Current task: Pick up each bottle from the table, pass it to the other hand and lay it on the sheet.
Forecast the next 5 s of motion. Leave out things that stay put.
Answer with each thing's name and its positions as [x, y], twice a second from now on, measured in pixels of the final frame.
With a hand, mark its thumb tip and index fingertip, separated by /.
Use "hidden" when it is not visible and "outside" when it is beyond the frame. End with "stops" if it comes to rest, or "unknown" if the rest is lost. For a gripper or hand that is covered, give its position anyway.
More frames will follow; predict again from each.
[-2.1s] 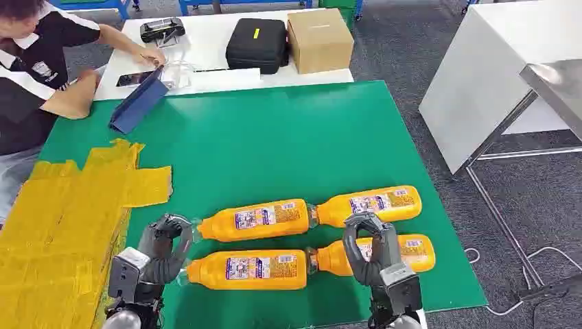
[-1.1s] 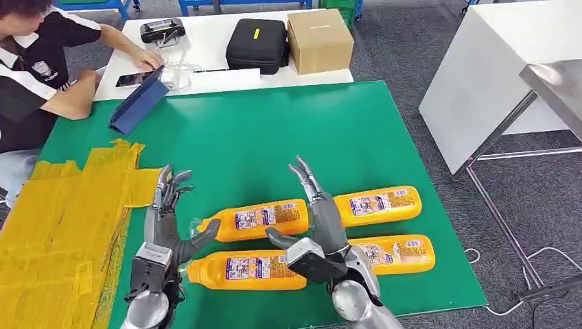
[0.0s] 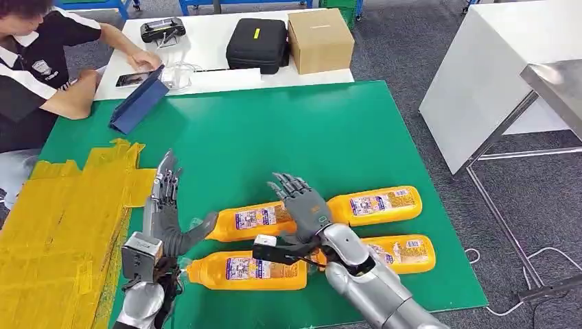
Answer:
orange detergent bottle: [255, 221] [253, 216] [253, 214] [253, 214] [253, 214] [256, 173] [286, 148] [271, 152] [250, 169] [250, 179] [258, 176]
left robot hand: [216, 214]/[173, 152] [222, 213]/[180, 149] [226, 212]/[184, 148] [228, 211]/[187, 147] [230, 210]/[189, 146] [246, 217]/[202, 144] [264, 227]/[241, 145] [260, 223]/[239, 140] [249, 213]/[221, 141] [245, 208]/[215, 142] [247, 209]/[219, 142]
right robot hand: [280, 235]/[268, 183] [272, 232]/[270, 184] [269, 231]/[266, 188] [270, 232]/[258, 193] [270, 233]/[249, 199] [272, 197]/[263, 153] [287, 182]/[303, 138] [269, 188]/[285, 145] [245, 210]/[266, 163] [241, 219]/[268, 170] [251, 214]/[275, 165]

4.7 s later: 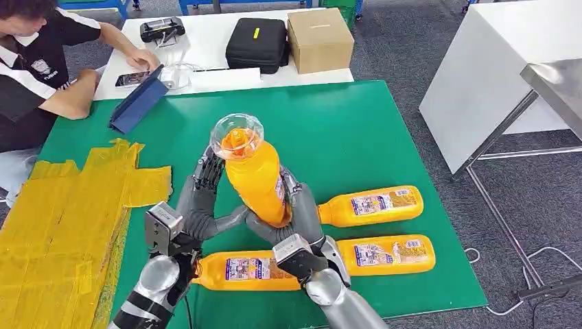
orange detergent bottle: [256, 178] [259, 174] [255, 176] [247, 181] [239, 186] [232, 190] [225, 193] [216, 193] [187, 172] [153, 153] [123, 163]
left robot hand: [246, 209]/[218, 141] [247, 209]/[220, 142] [247, 210]/[222, 142] [246, 212]/[223, 140] [246, 214]/[224, 138] [244, 217]/[228, 140] [240, 217]/[227, 154] [234, 215]/[224, 169] [209, 189]/[186, 153] [177, 169]/[146, 137] [148, 179]/[127, 140]
right robot hand: [246, 216]/[276, 167] [254, 212]/[275, 163] [254, 213]/[270, 163] [247, 218]/[262, 166] [241, 223]/[253, 169] [237, 228]/[247, 171] [232, 230]/[239, 172] [226, 230]/[230, 172] [225, 234]/[239, 169] [234, 231]/[261, 159] [255, 213]/[292, 136]
human hand on the right: [138, 66]/[152, 71] [138, 66]/[151, 70] [136, 66]/[150, 70] [133, 65]/[147, 70] [130, 65]/[145, 70] [130, 65]/[144, 70] [130, 65]/[145, 70] [130, 65]/[145, 70] [130, 65]/[144, 70] [129, 65]/[143, 70] [125, 65]/[139, 71]

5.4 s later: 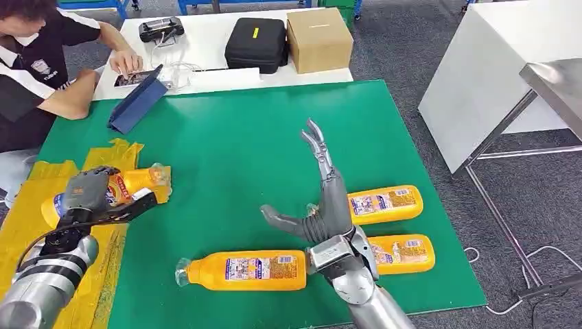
orange detergent bottle: [104, 195] [99, 196] [99, 197] [100, 198] [100, 198] [100, 198] [100, 198] [100, 193] [107, 161] [133, 131] [154, 106]
orange detergent bottle: [246, 270] [246, 270] [246, 270] [246, 270] [246, 270] [246, 267] [244, 263] [244, 259] [243, 258] [239, 253] [236, 247]
left robot hand: [134, 202]/[116, 170] [129, 207]/[107, 168] [130, 208]/[107, 160] [148, 202]/[111, 147] [163, 197]/[112, 139] [169, 194]/[118, 136] [175, 190]/[126, 134] [178, 191]/[129, 134] [180, 191]/[131, 134] [182, 194]/[134, 136] [184, 195]/[137, 139]
right robot hand: [263, 209]/[302, 132] [265, 206]/[306, 130] [263, 212]/[298, 137] [252, 248]/[256, 179] [249, 273]/[225, 215] [259, 279]/[223, 232] [270, 280]/[228, 242] [276, 275]/[239, 238] [275, 272]/[240, 234] [270, 266]/[240, 224] [266, 258]/[241, 216]
human hand on the left: [94, 75]/[99, 73] [94, 75]/[99, 73] [94, 75]/[99, 73] [94, 75]/[99, 73] [94, 75]/[99, 73] [94, 72]/[99, 75] [92, 91]/[94, 103] [83, 178]/[77, 200] [89, 149]/[89, 181] [105, 138]/[105, 156] [119, 118]/[121, 126]
human hand on the right: [114, 67]/[125, 77] [121, 64]/[138, 69] [125, 63]/[143, 66] [125, 63]/[142, 67] [121, 64]/[136, 68] [120, 65]/[133, 66] [124, 64]/[137, 64] [131, 61]/[143, 64] [134, 60]/[147, 63] stops

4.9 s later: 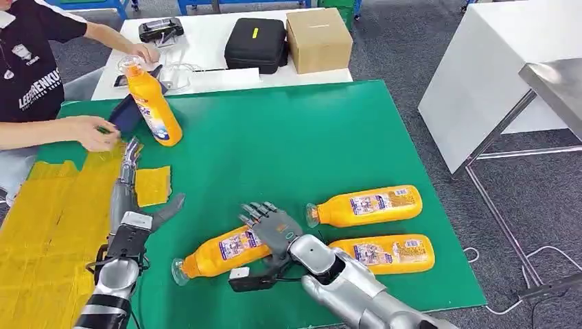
orange detergent bottle: [236, 249] [236, 237] [237, 234] [244, 195] [261, 180] [250, 182] [239, 184] [228, 186] [234, 186] [251, 175] [241, 178]
left robot hand: [184, 195]/[137, 138] [185, 195]/[137, 140] [189, 197]/[143, 141] [206, 204]/[168, 142] [214, 204]/[177, 139] [213, 201]/[181, 143] [212, 198]/[185, 147] [211, 195]/[188, 151] [213, 199]/[191, 150] [216, 203]/[200, 146] [221, 209]/[208, 148]
right robot hand: [266, 261]/[240, 216] [266, 249]/[246, 214] [266, 248]/[249, 213] [261, 223]/[265, 178] [276, 214]/[284, 170] [262, 218]/[271, 173] [248, 223]/[258, 177] [234, 227]/[246, 180] [239, 225]/[253, 179] [251, 214]/[270, 171] [247, 216]/[262, 172]
human hand on the left: [117, 129]/[118, 136] [126, 75]/[132, 83] [126, 78]/[131, 85] [125, 75]/[131, 83] [125, 74]/[130, 82] [122, 74]/[128, 83] [119, 75]/[126, 84] stops

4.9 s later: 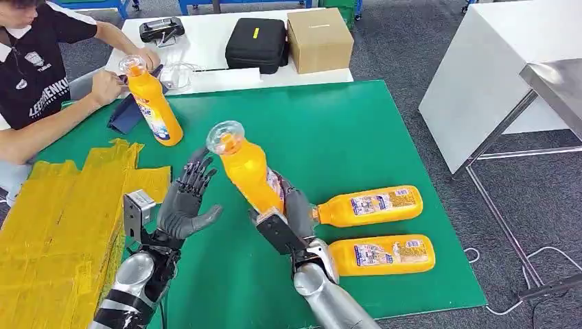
orange detergent bottle: [249, 175] [210, 192] [199, 197] [198, 198] [162, 176] [131, 173] [115, 189] [103, 210] [114, 195] [113, 206] [113, 206]
left robot hand: [220, 208]/[206, 148] [223, 213]/[214, 147] [222, 215]/[215, 150] [220, 214]/[209, 175] [188, 182]/[164, 156] [157, 186]/[140, 150] [144, 204]/[130, 160] [135, 224]/[124, 175] [136, 216]/[125, 166] [155, 214]/[140, 162] [176, 207]/[139, 157]
right robot hand: [252, 213]/[269, 170] [228, 229]/[232, 181] [221, 234]/[221, 184] [219, 234]/[218, 185] [230, 224]/[258, 163] [276, 198]/[322, 145] [288, 192]/[335, 141] [290, 192]/[335, 139] [291, 191]/[336, 139] [283, 199]/[316, 134] [296, 204]/[316, 141]

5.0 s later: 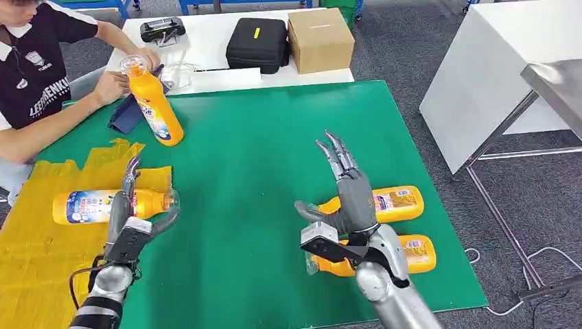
orange detergent bottle: [113, 206] [115, 205] [105, 199] [78, 175] [50, 150] [61, 133] [105, 128] [116, 126] [127, 124] [133, 123] [133, 123]
orange detergent bottle: [369, 206] [369, 206] [369, 206] [366, 204] [364, 202] [359, 200] [345, 192] [320, 175] [295, 158] [257, 168] [228, 187]
left robot hand: [176, 207]/[139, 157] [173, 214]/[130, 147] [176, 214]/[135, 145] [181, 211]/[140, 144] [185, 208]/[145, 142] [187, 206]/[149, 140] [193, 206]/[157, 139] [206, 209]/[176, 138] [220, 211]/[195, 137] [232, 208]/[206, 139] [238, 208]/[217, 133]
right robot hand: [296, 204]/[316, 141] [368, 194]/[361, 138] [391, 201]/[379, 151] [387, 206]/[376, 159] [383, 211]/[374, 168] [375, 214]/[365, 176] [355, 211]/[347, 177] [322, 199]/[329, 167] [290, 188]/[310, 156] [256, 203]/[276, 166] [235, 220]/[247, 181]
human hand on the left: [123, 75]/[130, 84] [73, 90]/[83, 104] [98, 175]/[80, 206] [80, 170]/[74, 194] [61, 165]/[67, 181] [69, 155]/[89, 171] [101, 143]/[129, 166] [109, 139]/[134, 161] [117, 134]/[140, 157] [100, 127]/[112, 142] [94, 61]/[102, 69]

